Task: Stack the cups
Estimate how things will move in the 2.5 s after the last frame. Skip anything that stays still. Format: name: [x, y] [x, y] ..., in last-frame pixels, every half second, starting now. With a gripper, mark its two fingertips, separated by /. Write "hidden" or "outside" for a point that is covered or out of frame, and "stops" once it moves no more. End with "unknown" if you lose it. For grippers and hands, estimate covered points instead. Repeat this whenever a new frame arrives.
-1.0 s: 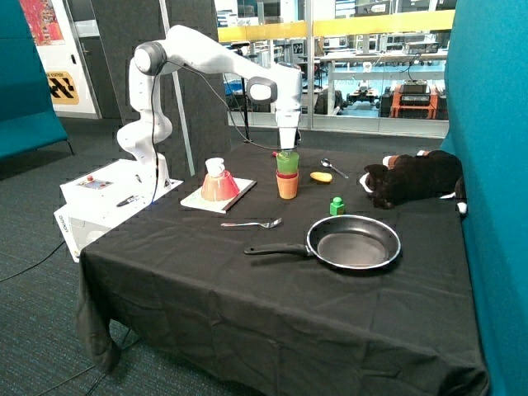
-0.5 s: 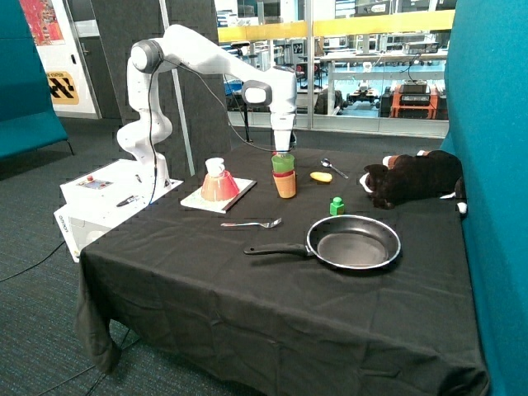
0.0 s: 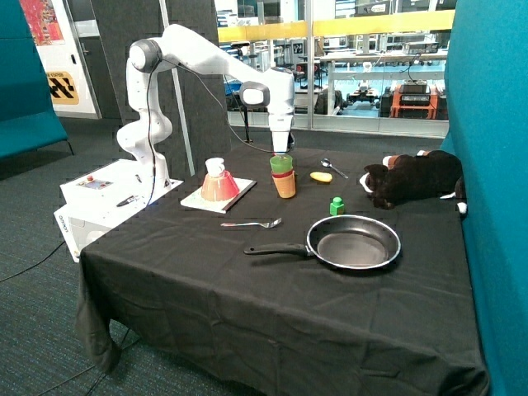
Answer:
gripper: [282, 159]/[282, 158] [285, 158]/[285, 158] [285, 159]/[285, 158] [284, 159]/[284, 158] [280, 156]/[280, 155] [273, 153]/[273, 152]

